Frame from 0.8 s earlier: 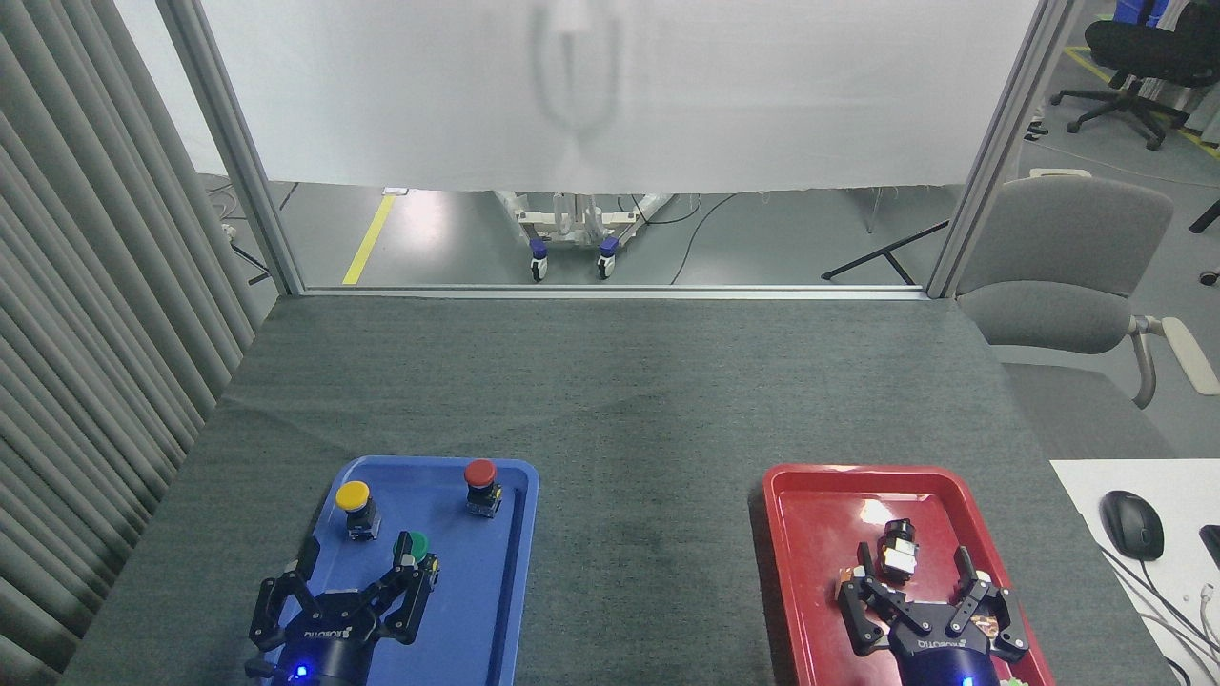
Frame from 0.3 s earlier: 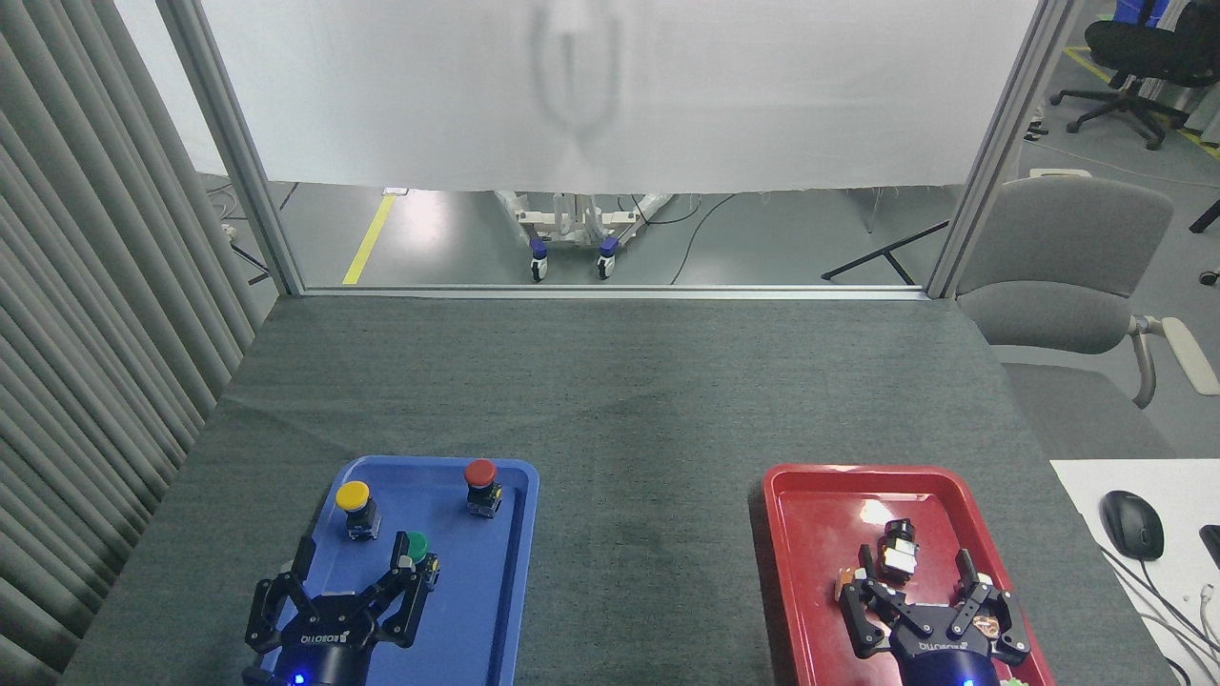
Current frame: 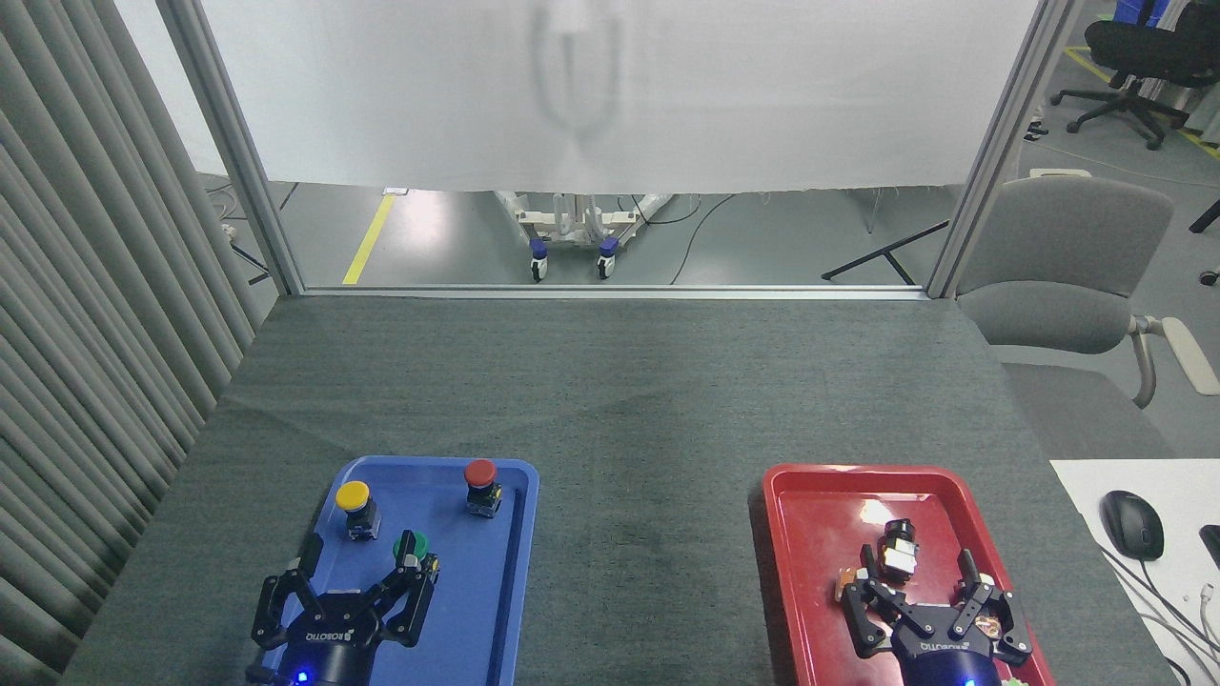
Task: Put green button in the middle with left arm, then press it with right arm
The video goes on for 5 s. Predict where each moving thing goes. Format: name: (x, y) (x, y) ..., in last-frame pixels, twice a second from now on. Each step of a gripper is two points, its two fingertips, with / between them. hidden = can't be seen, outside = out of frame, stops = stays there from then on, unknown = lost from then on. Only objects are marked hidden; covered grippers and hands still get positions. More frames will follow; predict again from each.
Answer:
green push button: (414, 558) (414, 558) (414, 558) (414, 558) (414, 558) (414, 558) (414, 558) (449, 530) (591, 535) (665, 567) (677, 587)
robot's left gripper: (317, 530)/(402, 526) (323, 533)/(407, 530) (325, 533)/(409, 531) (328, 540)/(411, 537) (349, 571)/(425, 568) (364, 569)/(436, 567) (395, 548)/(433, 547) (442, 530)/(442, 530) (644, 520)/(644, 520) (682, 566)/(682, 566) (653, 564)/(711, 610)
robot's right gripper: (959, 553)/(869, 551) (960, 553)/(870, 551) (960, 553)/(870, 551) (959, 554)/(869, 551) (961, 554)/(871, 551) (958, 555)/(869, 551) (952, 557)/(863, 554) (934, 543)/(849, 542) (938, 556)/(854, 557) (929, 562)/(846, 567) (930, 563)/(847, 568)

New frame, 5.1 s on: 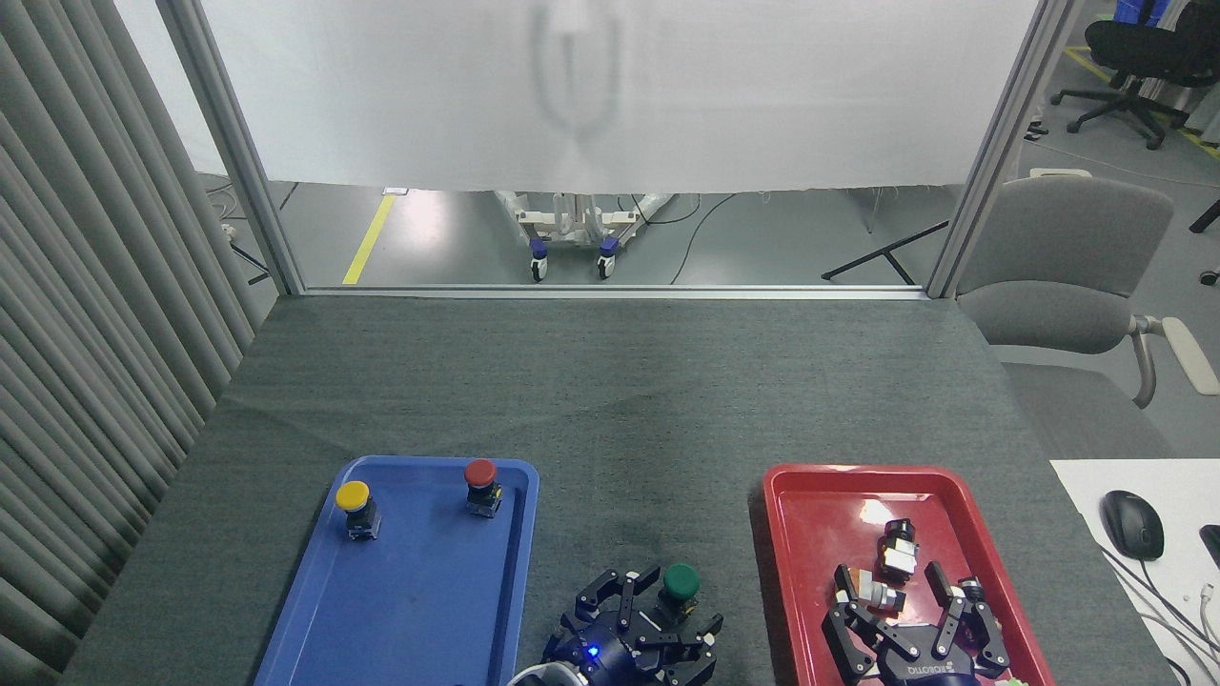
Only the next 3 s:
robot's left gripper: (658, 563)/(717, 609) (392, 554)/(474, 561) (307, 572)/(395, 569) (279, 576)/(369, 571) stops
robot's right gripper: (919, 561)/(847, 565) (780, 556)/(772, 558) (692, 543)/(692, 543) (679, 567)/(679, 567) (681, 544)/(676, 545) (847, 541)/(765, 550) (966, 578)/(873, 580)

